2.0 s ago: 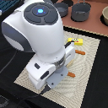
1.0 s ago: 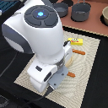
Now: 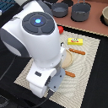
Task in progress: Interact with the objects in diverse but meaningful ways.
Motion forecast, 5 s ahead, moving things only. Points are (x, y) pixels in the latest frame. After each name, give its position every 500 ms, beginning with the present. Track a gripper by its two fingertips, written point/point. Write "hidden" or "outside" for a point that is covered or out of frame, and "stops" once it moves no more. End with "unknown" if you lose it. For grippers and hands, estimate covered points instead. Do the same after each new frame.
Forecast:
light blue milk carton: hidden hidden hidden hidden hidden hidden (50, 49) (44, 52) hidden hidden hidden
gripper: (48, 85)/(57, 70) (44, 88)/(53, 73) (45, 87)/(53, 74) (46, 85)/(52, 75) (51, 78)/(56, 67) (57, 58)/(60, 47) (53, 50)/(54, 40) (47, 52)/(46, 42) (35, 58)/(36, 48) (26, 62)/(27, 52) (29, 65)/(30, 55)

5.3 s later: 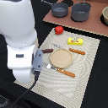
gripper: (30, 68)/(31, 58) (25, 74)/(27, 64) (23, 76)/(25, 65) (25, 76)/(27, 66) (26, 77)/(28, 67) (26, 80)/(29, 65) (20, 75)/(24, 57) (27, 56)/(29, 40) (45, 42)/(41, 29) (49, 46)/(45, 33) (48, 52)/(44, 39)

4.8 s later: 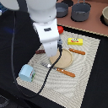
brown sausage: (44, 51) (44, 51) (44, 51) (44, 51) (44, 51) hidden hidden hidden hidden (47, 29) (54, 27)
gripper: (48, 50)/(44, 37) (47, 53)/(44, 41) (47, 52)/(46, 40) (46, 51)/(47, 39) (45, 52)/(48, 40) (45, 53)/(49, 42) (45, 53)/(48, 46) (46, 51)/(47, 48) (49, 44)/(50, 42) (49, 31)/(50, 28) (59, 24)/(59, 22)

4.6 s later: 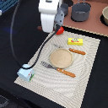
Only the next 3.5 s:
brown sausage: (47, 29) (56, 27) (62, 28) (65, 35) hidden hidden (61, 57) (61, 57)
gripper: (50, 29)/(50, 27) (61, 23)/(61, 21) (68, 23)/(68, 21) (69, 32)/(70, 29) (72, 45)/(73, 42) (68, 54)/(69, 52) (66, 56)/(67, 54) (66, 58)/(70, 49)

